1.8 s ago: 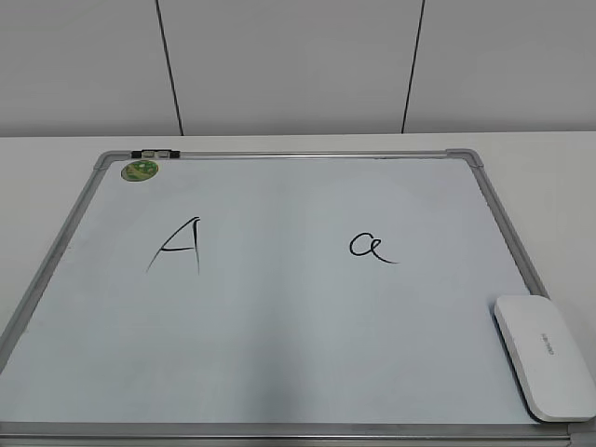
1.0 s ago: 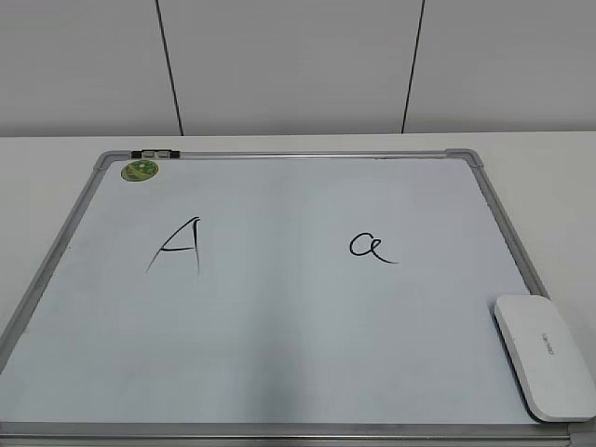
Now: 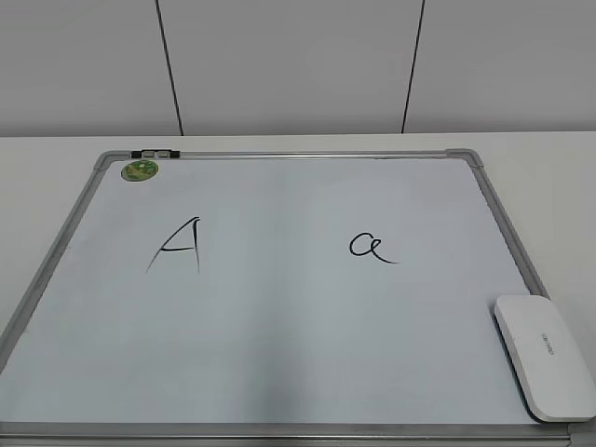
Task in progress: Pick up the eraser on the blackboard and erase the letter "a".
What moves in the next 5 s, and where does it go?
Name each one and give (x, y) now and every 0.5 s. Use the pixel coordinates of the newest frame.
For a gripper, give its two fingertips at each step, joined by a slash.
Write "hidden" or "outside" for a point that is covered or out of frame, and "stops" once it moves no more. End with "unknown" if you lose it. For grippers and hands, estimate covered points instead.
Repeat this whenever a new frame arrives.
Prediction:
robot's left gripper: outside outside outside outside/(18, 180) (9, 206)/(57, 199) (29, 226)/(64, 218) (45, 240)/(68, 234) (46, 235)/(68, 229) (50, 241)/(70, 236) stops

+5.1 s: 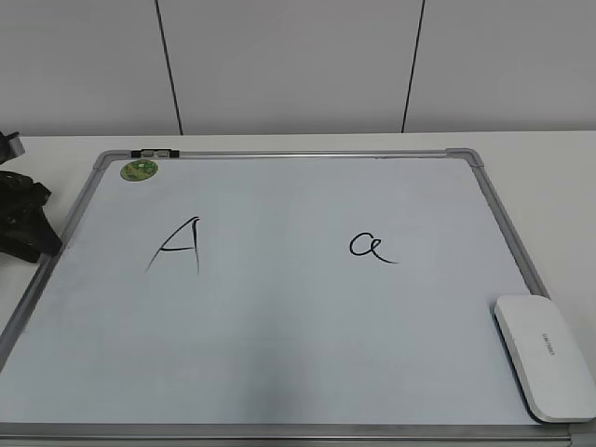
robot's left gripper: (54, 243)/(72, 237) (59, 248)/(75, 243) (67, 245)/(69, 245) stops
robot's right gripper: outside outside outside outside outside outside (578, 344)/outside (536, 352)/outside (518, 345)/(583, 345) (516, 364)/(578, 362) (515, 359)/(574, 356)

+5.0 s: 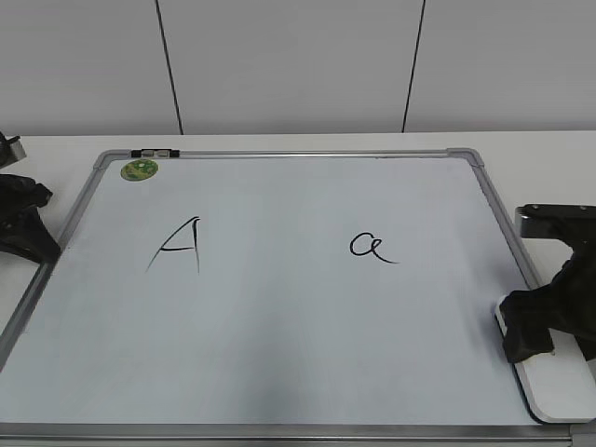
white board eraser: (546, 358) (544, 359) (544, 359) (546, 355) (551, 319) (524, 251) (446, 219) (415, 234) (409, 236) (388, 241) (366, 245)
robot's right gripper: (514, 359)/(573, 357) (507, 365)/(563, 358) (514, 363)/(565, 357) (514, 363)/(565, 357) (524, 339)/(576, 333) (503, 242)/(555, 237) (416, 217)/(459, 210) (390, 235)/(427, 228) (381, 240)/(417, 231) (322, 264)/(356, 246) (329, 258)/(362, 240)

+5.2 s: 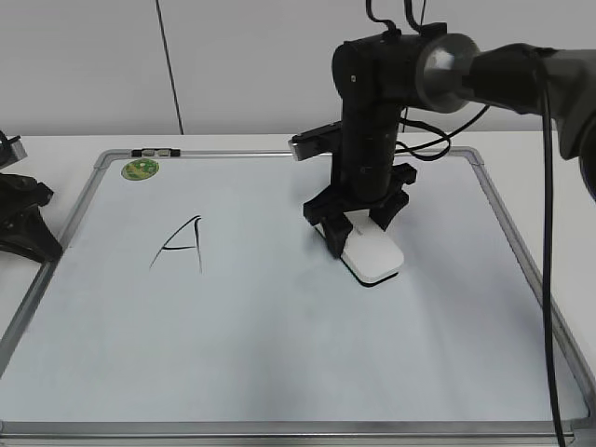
white board eraser: (359, 247) (404, 228) (419, 189) (453, 182) (507, 221) (526, 236) (512, 245) (504, 243) stops
robot's left gripper: (68, 245)/(71, 244) (69, 245)/(71, 244) (68, 245)/(71, 244) (67, 245)/(70, 244) (67, 245)/(70, 244) (68, 245)/(71, 244) (68, 245)/(71, 244) (68, 245)/(71, 244) (67, 245)/(71, 244) (57, 214)/(81, 205) (30, 134)/(62, 123)
robot's right gripper: (337, 250)/(371, 234) (385, 231)/(419, 218) (399, 219)/(433, 206) (418, 177)/(459, 166) (489, 233)/(536, 228) (495, 233)/(541, 233) (482, 241)/(526, 241) (478, 238)/(521, 237) (474, 222)/(522, 221) (485, 177)/(533, 175) (507, 104)/(561, 104)

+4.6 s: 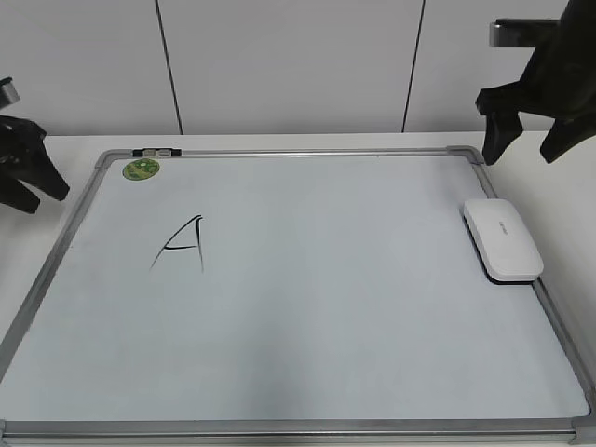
robot's left gripper: (54, 193)/(81, 182) (23, 104)/(57, 94) outside outside outside stops
robot's right gripper: (490, 159)/(540, 158) (525, 86)/(583, 85) outside outside stops

